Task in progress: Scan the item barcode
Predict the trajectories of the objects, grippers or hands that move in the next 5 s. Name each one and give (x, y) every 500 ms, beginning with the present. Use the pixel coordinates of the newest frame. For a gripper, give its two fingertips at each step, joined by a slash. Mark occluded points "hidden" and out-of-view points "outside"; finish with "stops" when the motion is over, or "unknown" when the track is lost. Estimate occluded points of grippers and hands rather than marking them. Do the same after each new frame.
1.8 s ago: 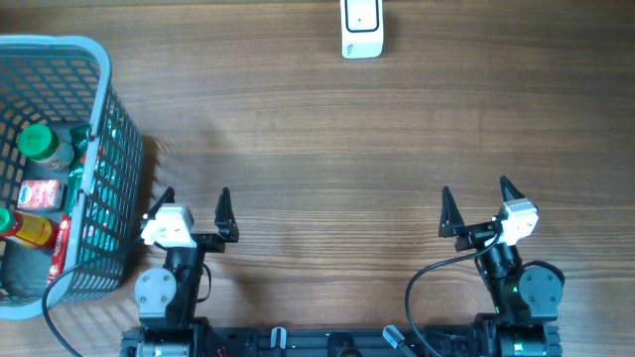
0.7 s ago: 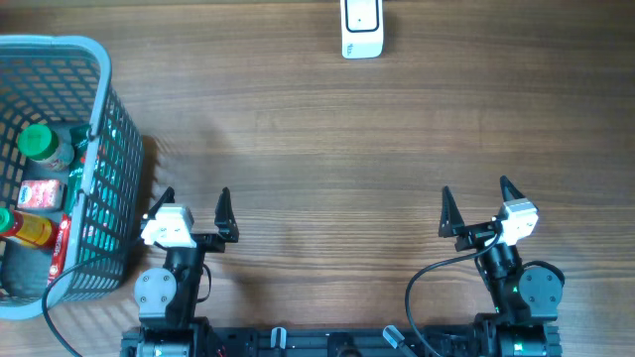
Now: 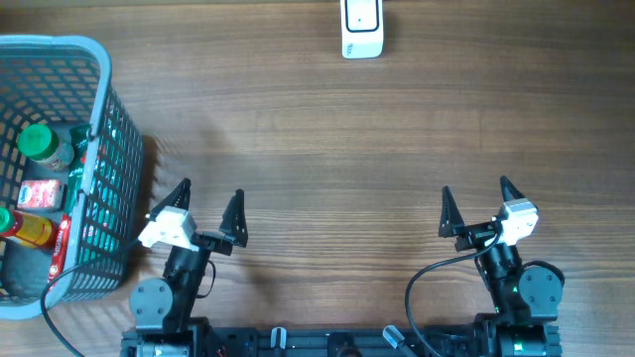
red sauce bottle with green cap: (26, 228) (26, 228) (26, 228) (26, 228) (26, 228) (26, 230) (26, 232) (22, 228) (15, 142) (141, 112) (257, 144)
red stick sachet: (59, 253) hidden hidden (59, 253) (59, 253) (59, 253) (59, 253) (56, 253) (49, 252) stops
robot's left gripper: (187, 181)/(237, 190) (172, 144)/(222, 159) (198, 103)/(237, 102) outside/(20, 132) outside outside (4, 252)/(6, 208) (10, 242)/(11, 222) outside (144, 90)/(150, 70) (252, 152)/(271, 143)

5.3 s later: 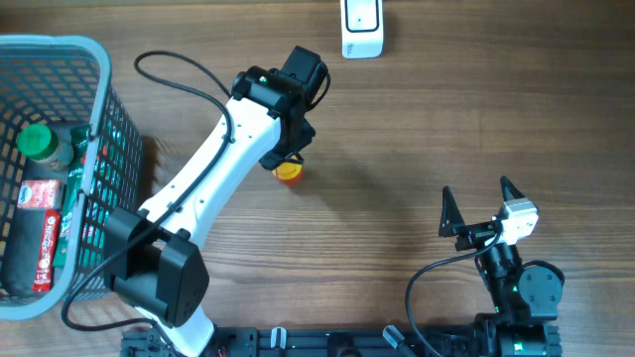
jar with green lid: (45, 147) (45, 147) (45, 147) (45, 147) (45, 147) (47, 147) (63, 133) (96, 99) (129, 65) (339, 139) (333, 170)
robot's left gripper: (273, 156)/(290, 144) (276, 172)/(284, 151) (255, 150)/(281, 100) (25, 88)/(53, 19) outside (31, 166)/(28, 118) (44, 164)/(43, 129) (9, 151)/(9, 116) (106, 84)/(117, 47) (319, 132)/(353, 121) (318, 161)/(348, 154)

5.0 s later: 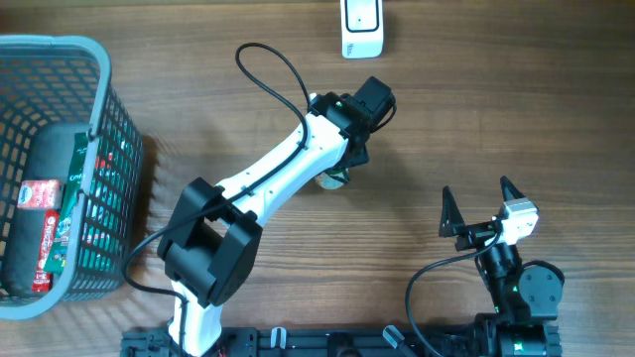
jar with green lid: (333, 170) (347, 178) stops
small pink packet: (41, 194) (41, 194) (41, 194) hidden (41, 194) (41, 194) (44, 190) (44, 189) (36, 175) (53, 138) (296, 205)
robot's left gripper: (318, 161)/(348, 154) (332, 170)/(369, 161) (304, 115)/(360, 99) (34, 170)/(58, 104) (24, 226)/(19, 179) (45, 220)/(41, 186) (25, 212)/(22, 173) (34, 211)/(34, 182) (28, 184)/(28, 183) (2, 108)/(2, 108) (285, 200)/(285, 200)

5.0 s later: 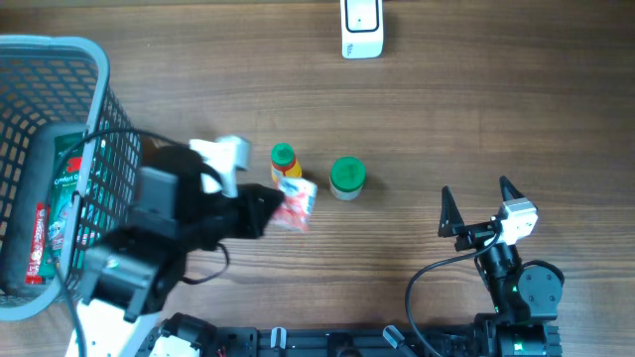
small pink packet: (294, 204) (320, 218) (319, 222) (296, 219) stops
dark green glove package: (73, 204) (73, 204) (73, 204) (73, 204) (73, 204) (73, 204) (73, 203) (73, 202) (73, 200) (63, 182) (38, 137)
robot's left gripper: (277, 194)/(277, 194) (311, 198)/(311, 198) (317, 214)/(317, 214) (274, 215)/(275, 215) (289, 226)/(305, 206) (227, 175)/(269, 150) outside (40, 171)/(88, 142) (73, 205)/(122, 191) (80, 193)/(80, 192) outside

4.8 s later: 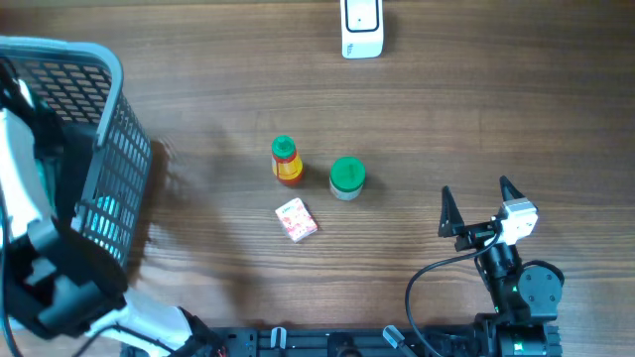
dark green glove package: (42, 154) (32, 104) (230, 74) (295, 122) (321, 150) (323, 165) (324, 180) stops
robot's left gripper: (37, 150)/(37, 150) outside (216, 86)/(217, 86) (298, 123)/(298, 123) (322, 158)/(322, 158) (304, 161)/(347, 146) (169, 67)/(225, 35) (4, 193)/(23, 127) (65, 268)/(61, 222) (92, 273)/(89, 239) (74, 245)/(74, 245)

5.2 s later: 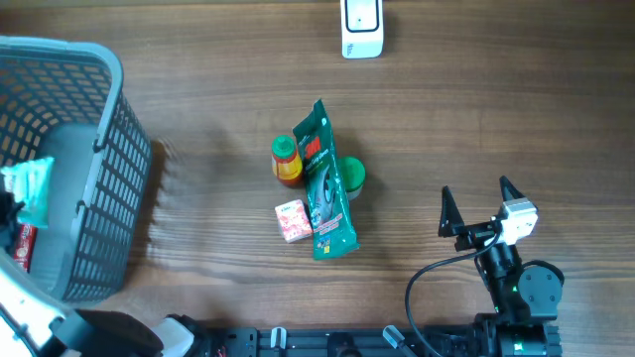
light teal wipes pack: (27, 192) (73, 105) (322, 116) (414, 185) (409, 193) (405, 198) stops
robot's left gripper: (9, 213)/(9, 213) (34, 136)/(34, 135) (296, 109)/(297, 109) (403, 174)/(403, 174) (380, 194)/(401, 187) (350, 132)/(383, 127) (49, 112)/(68, 81) (22, 236)/(40, 193) (14, 245)/(15, 244) (20, 247)/(20, 247) (43, 229)/(43, 229)

